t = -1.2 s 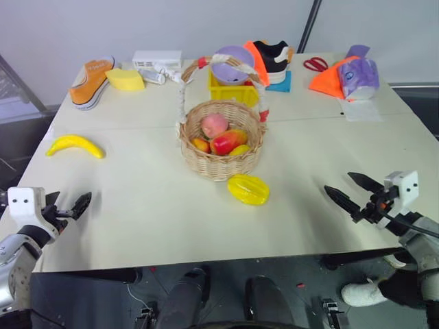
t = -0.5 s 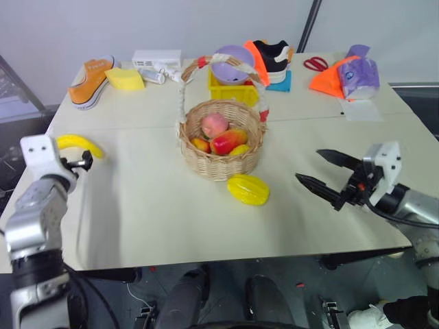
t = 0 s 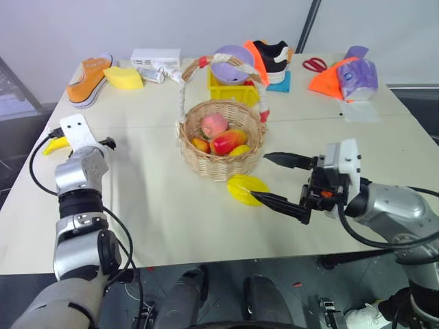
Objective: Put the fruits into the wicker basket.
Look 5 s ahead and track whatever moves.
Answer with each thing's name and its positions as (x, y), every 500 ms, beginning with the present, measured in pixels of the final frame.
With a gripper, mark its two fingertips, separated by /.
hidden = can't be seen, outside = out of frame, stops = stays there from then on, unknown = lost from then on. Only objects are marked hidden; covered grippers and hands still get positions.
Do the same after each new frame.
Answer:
yellow banana: (75, 144) (96, 128) (123, 107) (196, 127) (230, 129) (230, 136) (230, 136) (230, 136) (227, 134) (224, 133) (271, 124)
yellow starfruit: (248, 189) (248, 189) (248, 189) (248, 189) (248, 189) (247, 189) (244, 189) (225, 136) (209, 128) (199, 140) (247, 128)
wicker basket: (222, 129) (222, 129) (222, 129) (222, 129) (221, 129) (219, 129) (219, 129) (219, 129) (217, 129) (215, 129) (263, 120)
left gripper: (86, 140)/(107, 144) (100, 139)/(115, 144) (113, 133)/(129, 139) (170, 150)/(185, 161) (205, 135)/(216, 152) (202, 137)/(212, 168) (195, 163)/(203, 195) (178, 158)/(190, 186) (182, 142)/(198, 170) (194, 127)/(212, 156) (199, 136)/(216, 162)
right gripper: (263, 156)/(250, 192) (267, 159)/(253, 193) (273, 161)/(259, 192) (276, 157)/(262, 186) (267, 160)/(252, 190) (251, 174)/(240, 197) (247, 180)/(242, 188) (233, 126)/(225, 133) (246, 104)/(234, 116) (267, 103)/(251, 117) (306, 104)/(296, 110)

